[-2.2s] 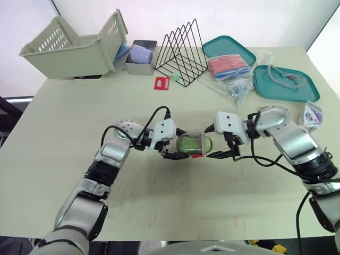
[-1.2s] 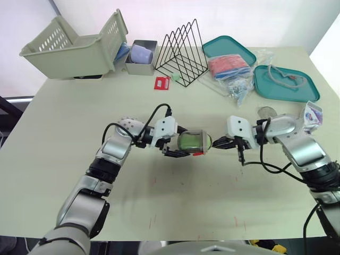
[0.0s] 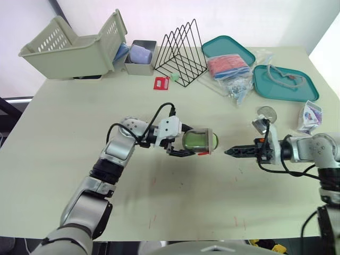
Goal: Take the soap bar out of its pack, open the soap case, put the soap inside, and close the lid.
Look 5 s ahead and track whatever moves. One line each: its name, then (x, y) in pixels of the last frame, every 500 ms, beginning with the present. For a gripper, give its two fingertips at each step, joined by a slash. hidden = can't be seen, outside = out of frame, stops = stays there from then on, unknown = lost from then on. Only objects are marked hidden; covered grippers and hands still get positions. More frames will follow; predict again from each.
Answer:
translucent grey soap case: (198, 141) (200, 142) (202, 142) (203, 143) (204, 141) (205, 140) (211, 142) (236, 132) (229, 134) (223, 135) (223, 135)
green soap bar: (201, 141) (203, 142) (205, 142) (205, 143) (206, 141) (207, 140) (214, 142) (237, 132) (230, 133) (224, 134) (223, 135)
left gripper: (195, 131)/(195, 153) (198, 132)/(198, 154) (200, 132)/(200, 155) (201, 132)/(201, 155) (202, 131)/(202, 154) (202, 130)/(202, 153) (192, 123)/(194, 145) (202, 118)/(208, 138) (214, 121)/(220, 141) (224, 124)/(230, 144) (224, 125)/(228, 143)
right gripper: (226, 152)/(224, 152) (213, 148)/(211, 146) (207, 146)/(203, 143) (207, 147)/(203, 144) (208, 146)/(204, 144) (208, 146)/(205, 143) (214, 148)/(211, 147) (238, 125)/(239, 140) (230, 127)/(233, 142) (224, 129)/(227, 143) (224, 129)/(227, 143)

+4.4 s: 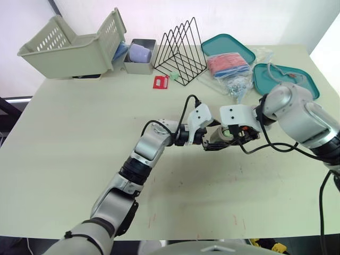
translucent grey soap case: (223, 135) (223, 135) (222, 135) (222, 135) (222, 135) (222, 136) (221, 137) (217, 141) (214, 144) stops
green soap bar: (224, 134) (223, 135) (223, 135) (223, 135) (223, 135) (223, 135) (222, 137) (218, 140) (214, 143) stops
left gripper: (224, 124)/(230, 144) (224, 125)/(229, 143) (224, 125)/(227, 142) (224, 126)/(226, 142) (223, 126)/(226, 142) (222, 126)/(225, 142) (220, 128)/(222, 143) (216, 132)/(218, 147) (213, 135)/(214, 151) stops
right gripper: (224, 129)/(227, 143) (224, 129)/(227, 143) (224, 129)/(227, 143) (224, 129)/(227, 143) (223, 128)/(227, 143) (224, 126)/(227, 145) (237, 128)/(236, 150) (267, 138)/(260, 158) (297, 149)/(283, 166) (299, 131)/(282, 145) (290, 112)/(275, 121)

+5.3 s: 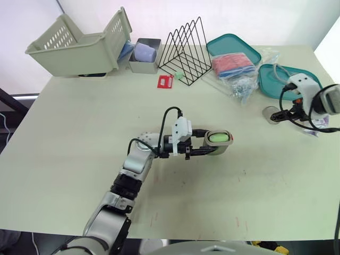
clear domed soap case lid: (271, 115) (271, 115) (271, 115) (260, 103) (238, 119) (226, 132) (223, 133) (220, 133) (218, 134) (216, 135) (215, 136)
right gripper: (275, 112)/(270, 118) (268, 110)/(265, 117) (267, 109)/(265, 116) (263, 97)/(257, 107) (240, 110)/(239, 127) (226, 122)/(229, 140) (222, 124)/(225, 141) (219, 124)/(223, 142) (216, 125)/(220, 142) (213, 126)/(218, 143) (213, 127)/(216, 143)

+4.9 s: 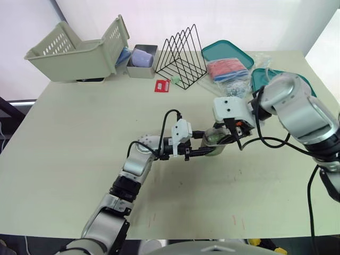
right gripper: (213, 127)/(217, 143) (211, 126)/(214, 142) (211, 126)/(214, 143) (212, 126)/(215, 143) (212, 126)/(216, 143) (213, 127)/(216, 144) (217, 125)/(221, 142) (216, 127)/(220, 144) (215, 127)/(220, 144) (215, 126)/(220, 147) (217, 125)/(223, 148)

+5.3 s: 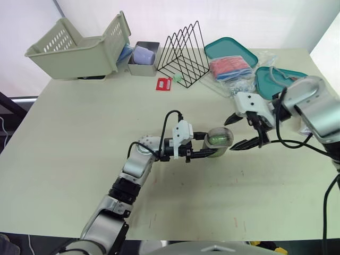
right gripper: (224, 125)/(229, 149) (236, 131)/(239, 142) (243, 135)/(243, 138) (237, 137)/(237, 139) (234, 134)/(235, 137) (237, 126)/(238, 129) (231, 124)/(231, 126) (227, 129)/(228, 132) (225, 131)/(226, 133) (224, 132)/(225, 134) (228, 132)/(229, 139)

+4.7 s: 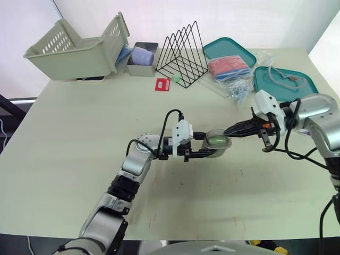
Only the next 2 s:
translucent grey soap case: (215, 146) (215, 146) (214, 146) (213, 149) (210, 164)
green soap bar: (216, 145) (215, 145) (214, 145) (213, 147) (210, 162)
clear domed soap case lid: (218, 139) (217, 137) (216, 135) (214, 136) (211, 147)
left gripper: (214, 137)/(216, 151) (213, 136)/(216, 150) (213, 135)/(215, 149) (212, 138)/(214, 149) (209, 155)/(212, 158)
right gripper: (223, 132)/(224, 134) (232, 131)/(232, 142) (240, 130)/(241, 150) (247, 130)/(247, 157) (247, 132)/(247, 159)

